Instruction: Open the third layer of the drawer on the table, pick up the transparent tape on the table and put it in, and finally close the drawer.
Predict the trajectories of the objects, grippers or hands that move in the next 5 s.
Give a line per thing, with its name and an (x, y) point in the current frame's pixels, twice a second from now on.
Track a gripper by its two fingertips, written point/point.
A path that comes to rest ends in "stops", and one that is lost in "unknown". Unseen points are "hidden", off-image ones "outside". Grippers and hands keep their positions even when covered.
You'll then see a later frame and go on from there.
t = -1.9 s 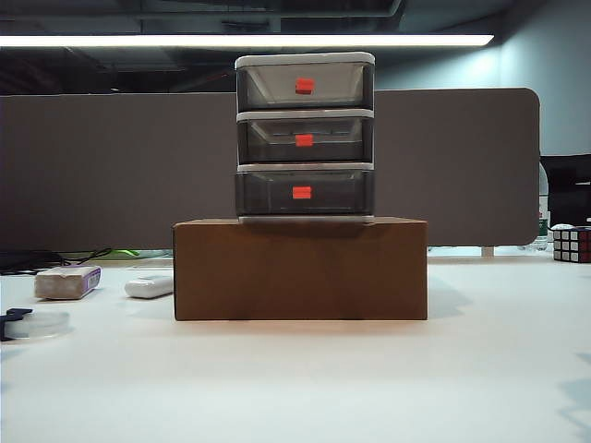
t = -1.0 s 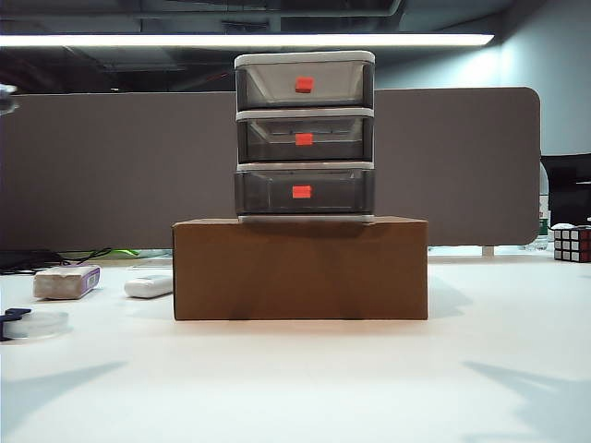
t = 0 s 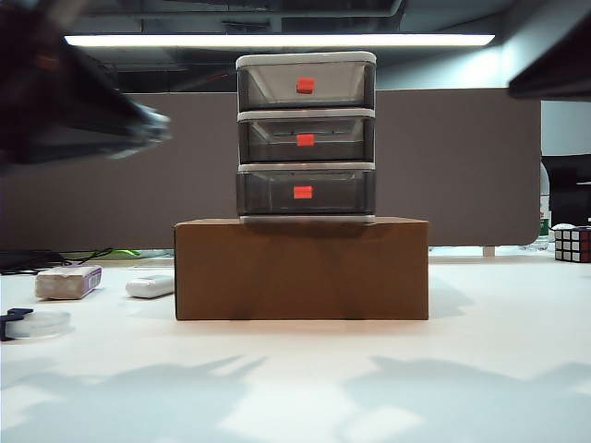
robot's left gripper: (146, 136)/(159, 127) (272, 175)/(295, 171) (313, 194)/(337, 192) (268, 194)/(313, 191) (291, 194)/(336, 191) (292, 199)/(326, 198) (300, 199)/(314, 198) (300, 199)/(314, 198) (302, 197)/(308, 196) (307, 200)/(312, 200) (294, 208)/(300, 208)
robot's right gripper: (513, 84)/(513, 84) (426, 82)/(426, 82) (412, 66)/(412, 66) (412, 66)/(412, 66) (412, 66)/(412, 66) (412, 66)/(412, 66) (412, 66)/(412, 66) (378, 78)/(378, 78) (351, 97)/(351, 97) (338, 112)/(338, 112) (338, 108)/(338, 108)

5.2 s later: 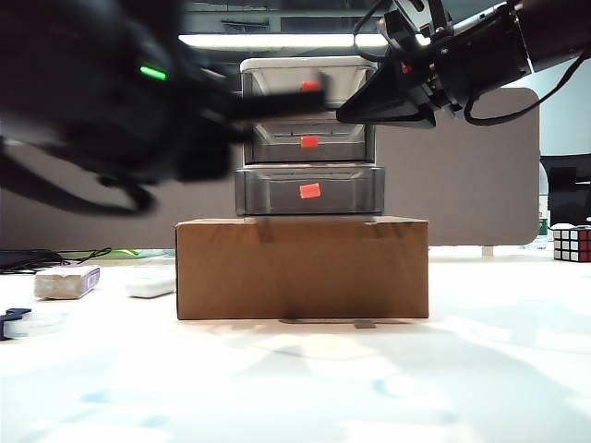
transparent tape roll with dark cutter: (34, 324) (34, 324) (34, 324) (35, 324) (38, 324) (40, 324) (42, 324) (44, 322) (102, 198) (224, 103) (272, 108)
robot's left gripper: (215, 157)/(222, 157) (99, 194)/(102, 192) (9, 259)/(12, 259) outside/(7, 338) (10, 326)/(36, 347) (34, 325)/(59, 346) (46, 327)/(70, 348) (50, 332)/(65, 345) (98, 203)/(119, 211) (220, 81)/(243, 88) (288, 126)/(308, 146)
robot's right gripper: (338, 113)/(338, 113) (345, 78)/(345, 78) (346, 96)/(346, 96) (350, 112)/(350, 112) stops

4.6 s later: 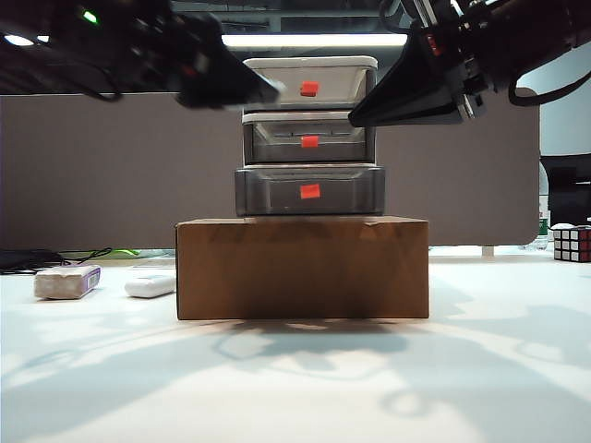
transparent tape roll with dark cutter: (260, 89) (277, 116) (283, 133) (284, 160) (281, 185) (277, 185) (277, 185) (275, 186) (266, 186) stops
smoky plastic drawer with red tab: (309, 191) (309, 191) (309, 191) (309, 191) (309, 191) (309, 191) (309, 191) (306, 191) (297, 193) stops
robot's left gripper: (249, 88)/(271, 98) (290, 120)/(310, 142) (288, 112)/(308, 135) (282, 135)/(310, 171) (280, 125)/(311, 157) (255, 100)/(259, 99) (274, 194)/(277, 194) (273, 179)/(276, 179) (252, 127)/(255, 127) (88, 44)/(91, 42) (14, 125)/(17, 123)
robot's right gripper: (351, 115)/(351, 115) (352, 114)/(352, 114) (352, 115)/(352, 115) (352, 115)/(352, 115) (353, 116)/(353, 116) (359, 75)/(359, 75) (362, 73)/(362, 73) (366, 79)/(366, 79) (391, 55)/(391, 55) (519, 9)/(519, 9) (589, 83)/(589, 83)

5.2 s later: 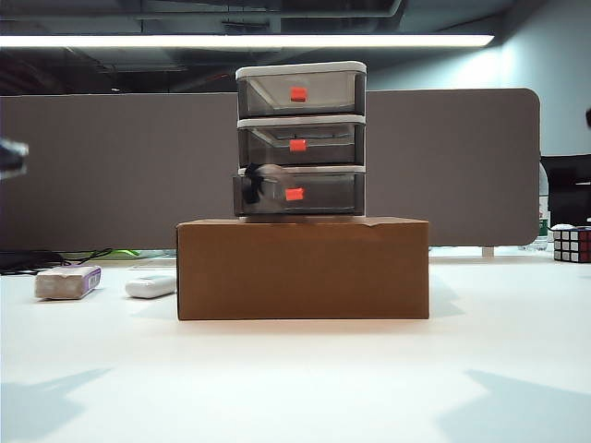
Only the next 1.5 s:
robot's left gripper: (15, 168)/(19, 167) outside outside outside

